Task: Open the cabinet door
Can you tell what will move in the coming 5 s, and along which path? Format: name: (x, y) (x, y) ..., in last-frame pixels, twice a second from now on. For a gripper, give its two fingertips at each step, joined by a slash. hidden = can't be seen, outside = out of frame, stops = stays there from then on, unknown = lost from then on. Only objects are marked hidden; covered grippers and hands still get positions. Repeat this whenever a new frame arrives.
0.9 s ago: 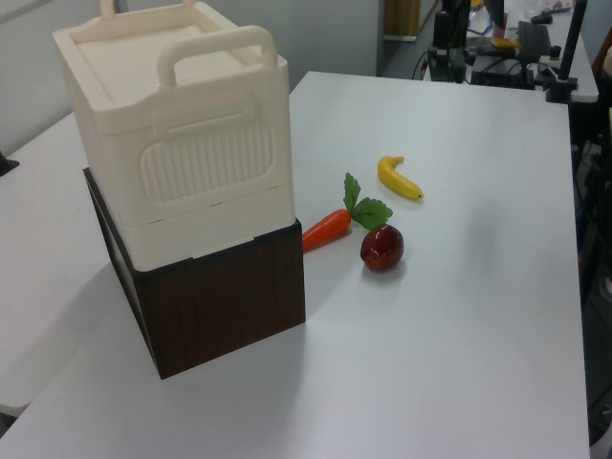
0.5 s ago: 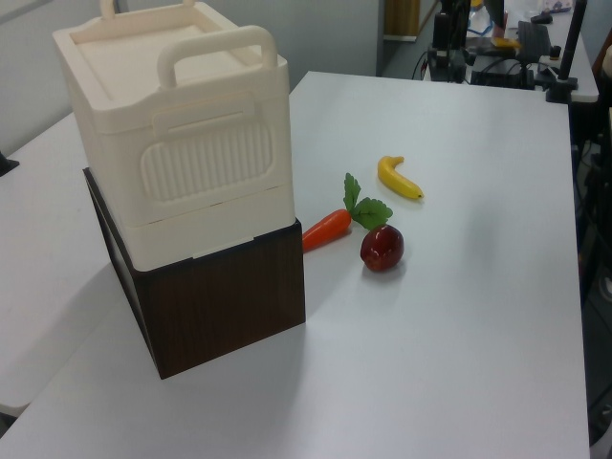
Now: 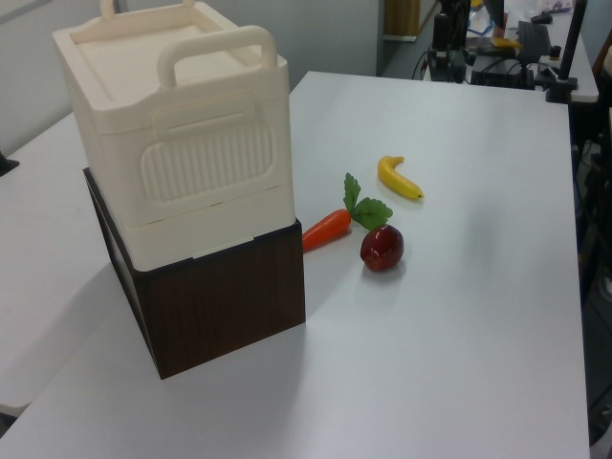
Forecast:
gripper: (455, 51)/(443, 69) (442, 61)/(432, 79) (378, 69)/(374, 88) (342, 77)/(353, 98) (314, 88)/(330, 112) (280, 101)/(298, 128) (276, 109)/(289, 128) (279, 120)/(284, 128) (283, 123)/(286, 127) (301, 119)/(304, 123) (328, 114)/(335, 121)

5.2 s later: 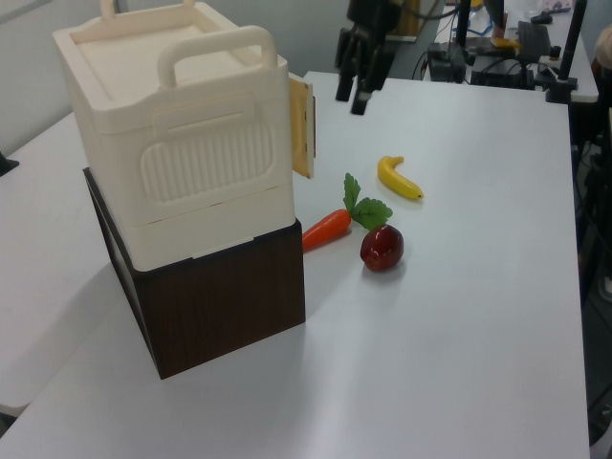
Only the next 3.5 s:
cream cabinet door: (261, 107) (264, 106) (266, 105) (268, 104) (273, 101) (283, 91) (288, 79) (282, 70)
gripper: (342, 103)/(356, 115) (366, 67)/(389, 83) (327, 55)/(350, 76) (298, 75)/(322, 98) (302, 85)/(325, 109) (336, 66)/(356, 86) (355, 49)/(369, 72) (381, 52)/(386, 71)

